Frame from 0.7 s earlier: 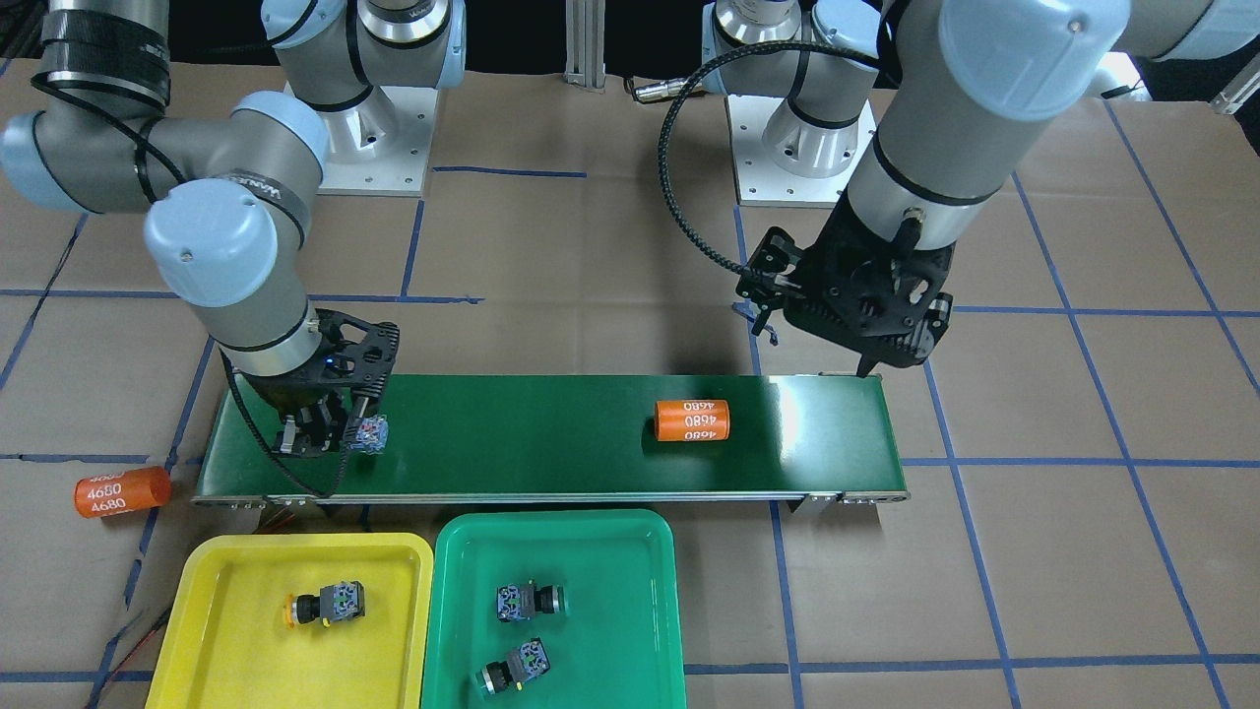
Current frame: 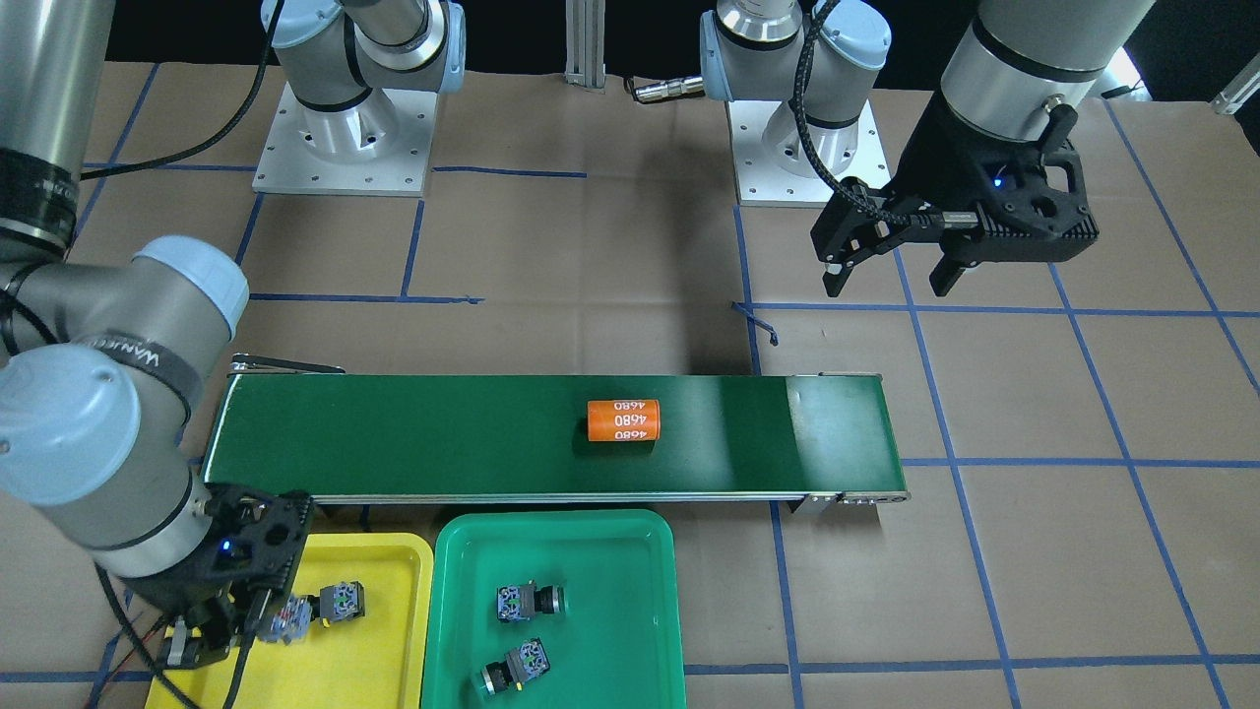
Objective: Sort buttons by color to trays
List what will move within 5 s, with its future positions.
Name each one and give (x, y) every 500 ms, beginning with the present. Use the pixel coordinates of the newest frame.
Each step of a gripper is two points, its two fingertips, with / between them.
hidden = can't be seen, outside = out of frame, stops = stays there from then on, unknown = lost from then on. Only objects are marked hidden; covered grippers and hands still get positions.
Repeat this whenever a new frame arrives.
yellow push button: (274, 620) (305, 667) (327, 699) stops
orange cylinder marked 4680: (622, 420) (579, 420) (535, 420) (492, 420) (448, 420) (413, 420) (378, 420) (337, 419) (278, 418) (226, 418) (169, 428)
robot's right gripper: (252, 599)/(240, 632) (285, 685)/outside (277, 580)/(254, 679) (294, 419)/(276, 509) (325, 335)/(302, 418) (366, 278)/(314, 352) (369, 275)/(270, 315) (354, 256)/(251, 259) (350, 209)/(250, 203) (341, 219)/(239, 212) (334, 237)/(229, 230)

